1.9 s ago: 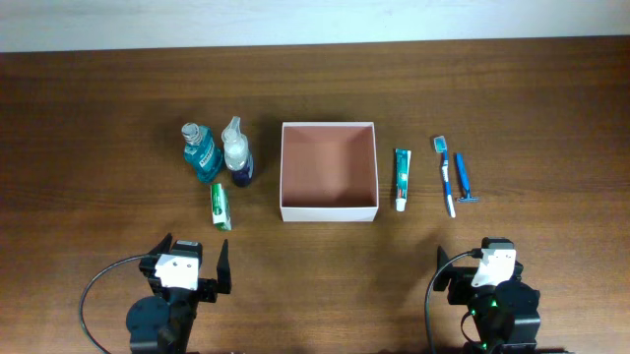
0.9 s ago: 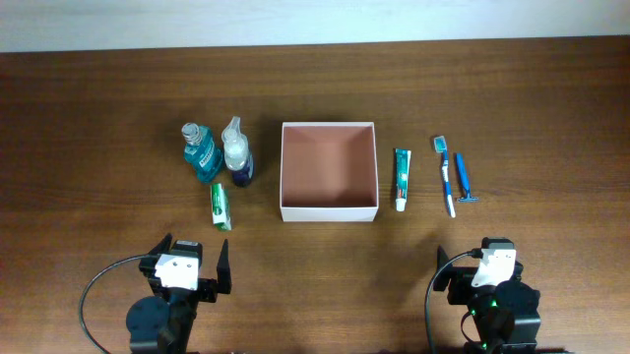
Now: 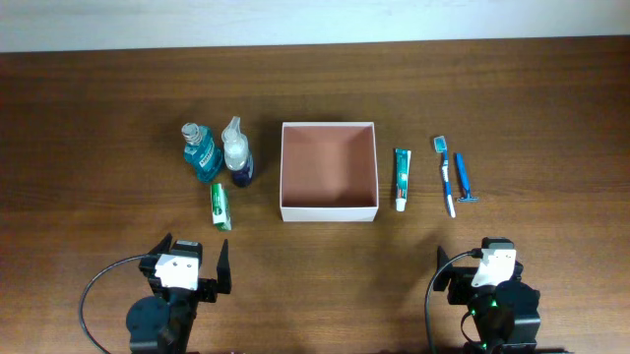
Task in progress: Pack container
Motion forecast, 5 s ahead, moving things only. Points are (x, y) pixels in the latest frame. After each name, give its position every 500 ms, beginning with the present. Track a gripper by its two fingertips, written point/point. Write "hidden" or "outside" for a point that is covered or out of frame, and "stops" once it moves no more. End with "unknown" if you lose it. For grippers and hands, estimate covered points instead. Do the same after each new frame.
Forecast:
teal mouthwash bottle: (202, 153) (202, 153) (202, 153) (202, 153) (202, 153) (192, 154) (181, 155) (220, 153) (291, 149) hidden hidden
robot's left gripper: (173, 236)/(224, 242) (179, 226)/(232, 237) (141, 160)/(201, 166) (142, 120)/(200, 129) (158, 114)/(207, 129) (176, 133)/(210, 146) (184, 140)/(200, 147) (149, 118)/(172, 123) (265, 149)/(287, 154) (335, 150)/(352, 151) (344, 154)/(361, 153)

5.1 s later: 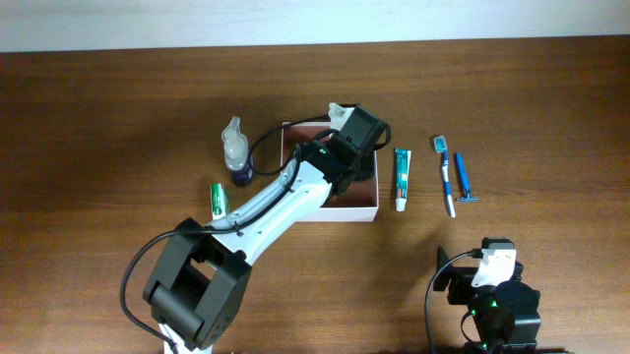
clear pump bottle with purple liquid: (237, 153) (237, 153) (237, 153) (237, 153) (237, 153) (236, 154) (242, 156) (285, 148) (310, 148) stops
robot's left gripper: (344, 154)/(361, 153) (344, 147)/(369, 146) (338, 176)/(366, 180) (247, 111)/(304, 117) (209, 127)/(255, 136) (224, 146)/(248, 150) (218, 140)/(240, 143) (269, 134)/(293, 138) (297, 142)/(317, 143) (281, 145)/(320, 150) (200, 173)/(251, 174)

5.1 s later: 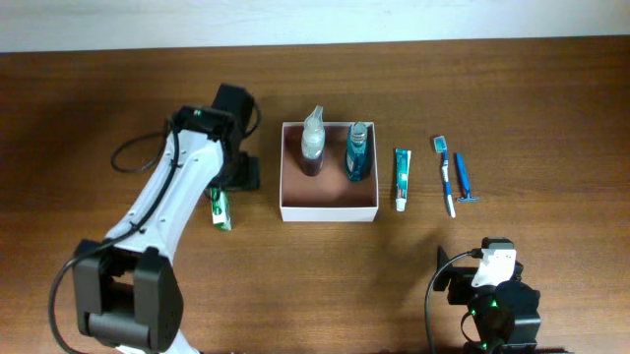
green and white soap box: (220, 206) (220, 206) (223, 209) (236, 182) hidden hidden hidden hidden (319, 197) stops
robot's left gripper: (195, 186)/(244, 185) (212, 215)/(240, 211) (223, 217)/(227, 217) (238, 173)/(246, 175) (325, 186)/(326, 195) (334, 184)/(334, 192) (329, 185)/(329, 193) (324, 175)/(326, 198) (309, 151)/(324, 188) (143, 158)/(199, 158) (127, 168)/(180, 157)

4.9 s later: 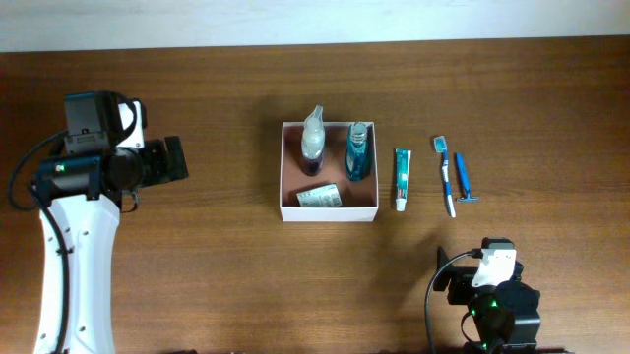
toothpaste tube: (402, 179) (402, 179) (402, 179) (402, 179) (402, 179) (404, 181) (407, 182) (399, 172) (327, 178) (324, 191) (336, 187)
robot's right gripper: (439, 250)/(487, 250) (419, 249)/(459, 248) (438, 208)/(486, 220) (394, 183)/(437, 194) (394, 187)/(423, 193) (397, 193)/(414, 196) (409, 202)/(410, 203) (397, 194)/(397, 194) (335, 193)/(336, 193) (338, 202)/(341, 182) (374, 165)/(422, 150)

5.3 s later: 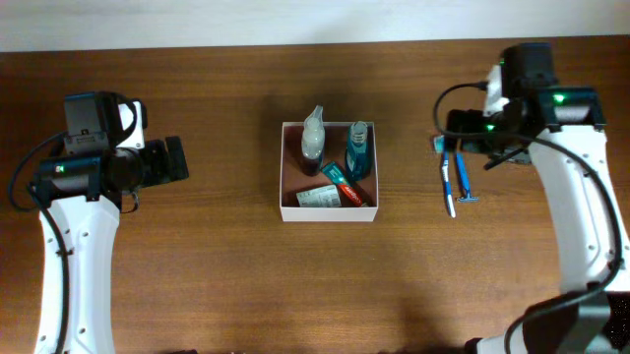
blue and white toothbrush: (446, 176) (446, 177) (446, 178) (440, 183) (394, 157) (334, 177) (329, 188) (324, 189) stops
blue disposable razor: (464, 178) (464, 178) (464, 178) (464, 178) hidden (464, 178) (464, 178) (464, 178) (463, 179) (462, 181) (441, 182)
robot's right gripper: (445, 143)/(495, 151) (433, 175)/(458, 180) (440, 185)/(446, 186) (436, 190)/(436, 190) (392, 175)/(392, 175) (343, 187)/(344, 187) (340, 204)/(348, 178) (437, 136)/(489, 139) (452, 162)/(486, 169) (453, 189)/(464, 191) (455, 183)/(455, 183)

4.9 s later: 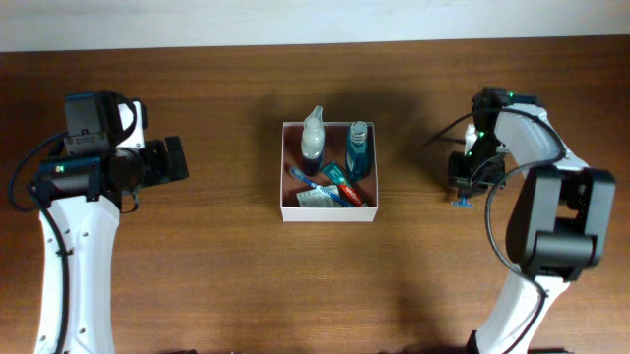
blue disposable razor: (461, 183) (363, 177) hidden (337, 184) stops
robot's left gripper: (127, 169)/(180, 158) (127, 169)/(181, 158) (127, 169)/(180, 158) (127, 169)/(180, 158) (127, 169)/(180, 158) (127, 169)/(180, 158) (127, 168)/(181, 157) (128, 168)/(181, 157) (128, 168)/(181, 157) (140, 173)/(193, 164) (169, 208)/(222, 208)
robot's right gripper: (459, 196)/(459, 196) (374, 192)/(374, 192) (338, 197)/(344, 181) (376, 162)/(426, 137) (422, 155)/(483, 144) (434, 140)/(498, 129) (491, 224)/(555, 230) (442, 241)/(492, 239) (435, 257)/(481, 256) (433, 261)/(480, 260) (433, 262)/(479, 261)

